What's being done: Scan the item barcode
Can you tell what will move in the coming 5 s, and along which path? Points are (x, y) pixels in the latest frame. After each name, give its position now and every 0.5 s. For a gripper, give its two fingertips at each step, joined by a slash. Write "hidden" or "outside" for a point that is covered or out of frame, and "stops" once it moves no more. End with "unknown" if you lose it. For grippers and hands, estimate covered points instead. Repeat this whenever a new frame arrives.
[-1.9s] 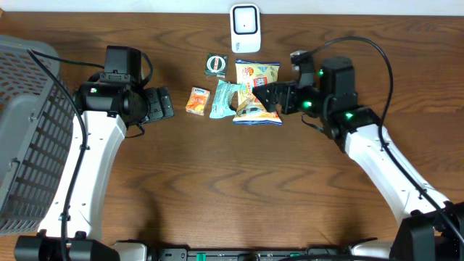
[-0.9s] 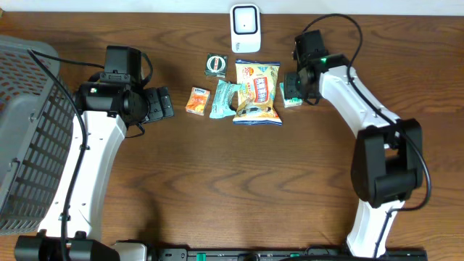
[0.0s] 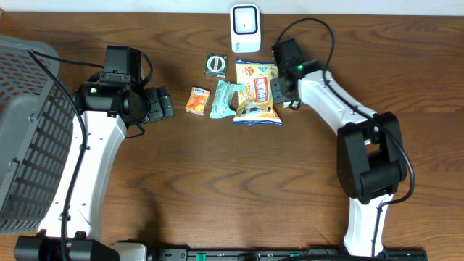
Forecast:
small green tissue pack: (290, 95) (285, 96) (289, 94) (293, 92) (296, 114) (310, 119) (308, 121) (307, 122) (300, 123) (288, 95) (287, 87)
robot's right gripper: (279, 93)/(295, 89) (279, 98)/(295, 94) (292, 101)/(292, 101) (292, 95)/(292, 95) (303, 114)/(304, 115) (326, 120)/(337, 126) (311, 113)/(331, 120) (308, 117)/(319, 121) (304, 123)/(304, 123) (291, 90)/(291, 90) (283, 86)/(283, 86)

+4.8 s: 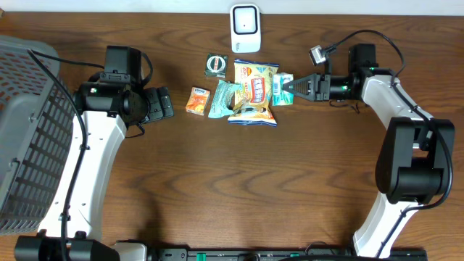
small green tissue pack: (283, 89) (295, 83) (306, 76) (275, 57) (252, 53) (251, 29) hidden hidden hidden hidden (389, 53)
robot's right gripper: (284, 86)/(284, 86) (283, 87)/(283, 87) (309, 94)/(309, 94) (265, 50)/(265, 50) (258, 61)/(258, 61) (254, 36)/(254, 36) outside (253, 12)/(253, 12) (263, 10)/(263, 10) (373, 43)/(401, 33) (328, 49)/(352, 51)

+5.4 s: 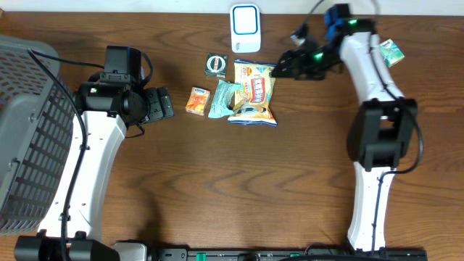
large yellow snack bag: (254, 92) (256, 94) (281, 93) (309, 99) (326, 133) (325, 131) (313, 121) (293, 106) (282, 107) (281, 118) (260, 120)
robot's right gripper: (271, 74)/(292, 77) (265, 100)/(267, 101) (268, 98)/(268, 98) (309, 67)/(309, 67) (295, 104)/(322, 96) (295, 135)/(327, 124) (320, 124)/(326, 123) (286, 99)/(286, 99) (270, 107)/(270, 107) (315, 95)/(324, 102) (289, 103)/(298, 105)

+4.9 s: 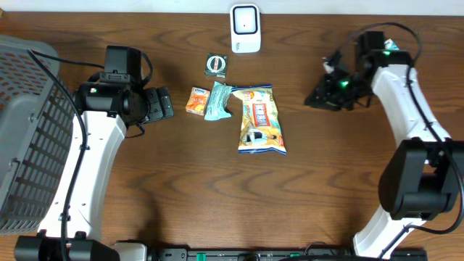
large yellow snack bag: (260, 120) (261, 120) (261, 120) (261, 120) (259, 115) (265, 109) (282, 110) (291, 111) (291, 113) (307, 120) (307, 120)
robot's right gripper: (303, 102)/(307, 103) (245, 118)/(275, 111) (233, 127)/(263, 116) (244, 130)/(272, 118) (264, 125)/(265, 125) (257, 105)/(257, 105) (290, 106)/(297, 111) (290, 110)/(315, 117) (298, 126)/(303, 126) (332, 114)/(340, 113) (298, 142)/(304, 141)

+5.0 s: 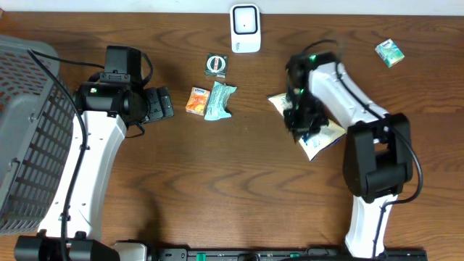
large yellow snack bag: (307, 120) (302, 102) (296, 84) (295, 80) (295, 80) (305, 88) (318, 96) (318, 96) (308, 104) (302, 108) (300, 106)
robot's right gripper: (298, 142)/(304, 141) (302, 110)/(314, 109) (296, 93)/(324, 91) (316, 67)/(345, 76) (304, 77)/(325, 85) (334, 103)/(334, 103) (341, 76)/(361, 83) (321, 74)/(321, 74) (284, 93)/(285, 93) (294, 89)/(325, 96) (296, 101)/(314, 123)

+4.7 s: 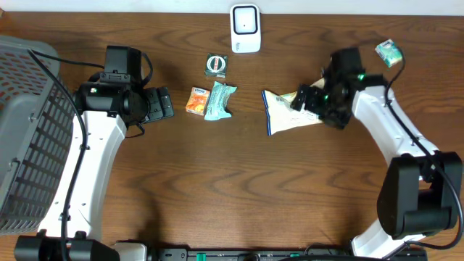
large yellow snack bag: (300, 107) (300, 106) (299, 102) (295, 81) (291, 60) (282, 46) (287, 44) (314, 64) (319, 89) (292, 105) (276, 116)
robot's right gripper: (292, 105)/(320, 119) (294, 100)/(309, 125) (296, 105)/(304, 122) (296, 109)/(296, 109) (295, 67)/(295, 67) (276, 58)/(276, 58) (286, 55)/(286, 55) (331, 66)/(331, 66) (315, 86)/(315, 86) (296, 111)/(302, 106) (257, 109)/(278, 97)

